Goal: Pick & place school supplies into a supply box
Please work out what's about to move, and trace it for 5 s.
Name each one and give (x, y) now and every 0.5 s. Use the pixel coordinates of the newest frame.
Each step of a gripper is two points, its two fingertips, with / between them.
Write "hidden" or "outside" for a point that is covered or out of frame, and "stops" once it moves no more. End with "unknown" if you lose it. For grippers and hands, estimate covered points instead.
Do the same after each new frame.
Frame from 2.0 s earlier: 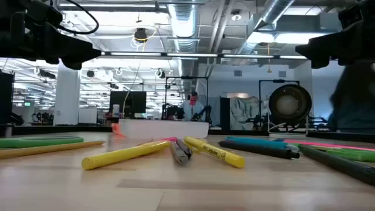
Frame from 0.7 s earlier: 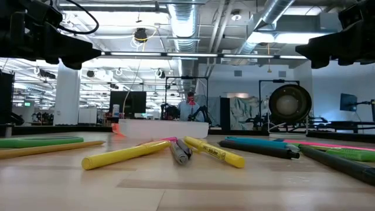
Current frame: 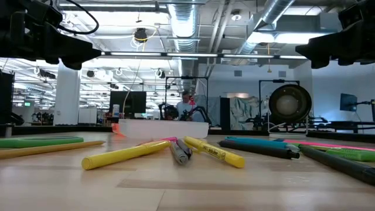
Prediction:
robot's left gripper: (100, 53)/(92, 48) (100, 53)/(92, 47) (100, 54)/(93, 45) (102, 55)/(96, 47) (97, 16)/(88, 6) outside (132, 26)/(122, 16) (87, 79)/(73, 74) (71, 126)/(54, 129) (61, 138)/(45, 143) (61, 134)/(46, 140)
robot's right gripper: (307, 44)/(295, 49) (307, 44)/(295, 49) (303, 35)/(293, 42) (302, 26)/(292, 37) outside/(302, 11) outside outside (245, 25)/(237, 31) (242, 27)/(233, 33) stops

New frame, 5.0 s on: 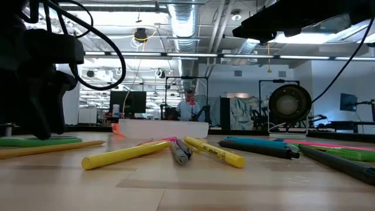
green-handled scissors: (33, 142) (33, 142) (32, 141) (32, 141) (31, 141) (31, 141) (31, 141) (35, 137) (45, 120) (114, 90) (144, 83)
robot's left gripper: (61, 134)/(46, 140) (63, 127)/(50, 133) (57, 143)/(43, 150) (48, 149)/(40, 152) (48, 150)/(40, 153) (51, 150)/(44, 152) (52, 149)/(45, 152) (66, 138)/(60, 140) (85, 118)/(81, 119) (142, 85)/(141, 86) (177, 74)/(178, 74)
robot's right gripper: (242, 26)/(233, 32) (243, 28)/(234, 34) (243, 28)/(234, 35) (243, 29)/(234, 35) (244, 31)/(235, 38) (244, 31)/(235, 38) (245, 33)/(236, 40) stops

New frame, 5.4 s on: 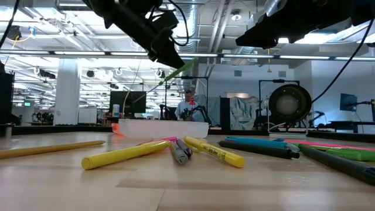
green-handled scissors: (169, 79) (170, 112) (165, 115) hidden hidden hidden hidden hidden hidden hidden hidden
robot's left gripper: (185, 68)/(186, 68) (186, 105)/(187, 106) (179, 110)/(180, 111) (179, 110)/(180, 111) (172, 88)/(170, 88) (135, 96)/(130, 98) (112, 94)/(107, 97) (97, 90)/(91, 95) (92, 86)/(86, 91) stops
robot's right gripper: (246, 36)/(237, 42) (251, 39)/(240, 45) (248, 42)/(239, 48) (249, 51)/(240, 56) (257, 81)/(255, 84) (274, 85)/(272, 88) (288, 102)/(291, 105) (292, 144)/(296, 142) (294, 149)/(301, 148) (300, 152)/(305, 152) (303, 154)/(303, 152)

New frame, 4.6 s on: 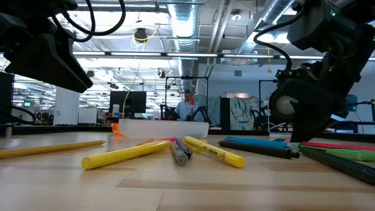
pink pencil with blue eraser: (326, 145) (326, 145) (326, 145) (325, 144) (306, 131) (279, 110) (250, 88) (206, 87) (176, 100) (168, 105) hidden
robot's left gripper: (92, 86)/(87, 91) (93, 86)/(87, 90) (93, 86)/(87, 90) (93, 86)/(87, 91) (93, 86)/(87, 91) (93, 86)/(87, 91) (92, 86)/(86, 91) (82, 86)/(74, 89) (63, 87)/(53, 91) (62, 84)/(52, 87) (62, 84)/(52, 87)
robot's right gripper: (302, 153)/(305, 152) (302, 154)/(303, 152) (300, 154)/(300, 153) (295, 149)/(295, 149) (272, 126)/(272, 126) (258, 108)/(258, 108) (230, 78)/(230, 78) (180, 77)/(180, 77) (153, 94)/(153, 94) (150, 98)/(150, 97) (151, 101)/(153, 97)

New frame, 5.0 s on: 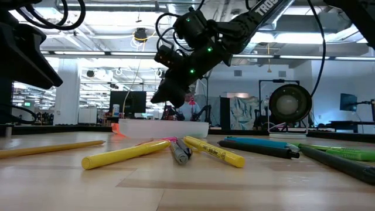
yellow wooden pencil: (46, 149) (46, 149) (46, 149) (46, 149) (46, 149) (46, 149) (47, 149) (51, 149) (52, 148) (55, 148) (59, 149)
robot's left gripper: (62, 84)/(52, 87) (61, 84)/(52, 87) (61, 84)/(52, 87) (64, 87)/(55, 88) (64, 103)/(55, 104) (77, 105)/(71, 105) (76, 109)/(70, 109) (70, 151)/(63, 156) (42, 166)/(31, 173) (34, 169)/(23, 175) (28, 172)/(27, 173)
robot's right gripper: (151, 101)/(153, 97) (151, 102)/(153, 97) (165, 90)/(165, 88) (184, 57)/(180, 58) (228, 21)/(222, 25) (273, 54)/(268, 60) (298, 90)/(295, 95) (299, 77)/(296, 82) (301, 78)/(297, 83) (306, 110)/(302, 113) (308, 112)/(303, 114)

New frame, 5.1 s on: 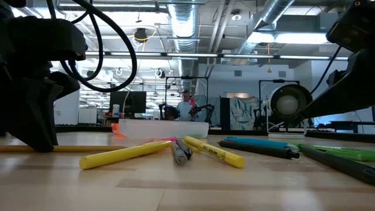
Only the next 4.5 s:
yellow wooden pencil: (60, 149) (60, 149) (60, 149) (65, 146) (76, 141) (77, 136) (86, 117) (130, 98) (162, 98) (163, 103)
yellow highlighter: (125, 154) (125, 154) (125, 154) (134, 155) (168, 157) stops
robot's left gripper: (32, 171)/(31, 172) (33, 168)/(25, 172) (24, 166)/(8, 171) (47, 162)/(46, 163) (74, 146)/(74, 146) (74, 139)/(74, 139) (87, 118)/(87, 118) (130, 99)/(130, 99) (164, 98)/(164, 98) (165, 103)/(165, 103)

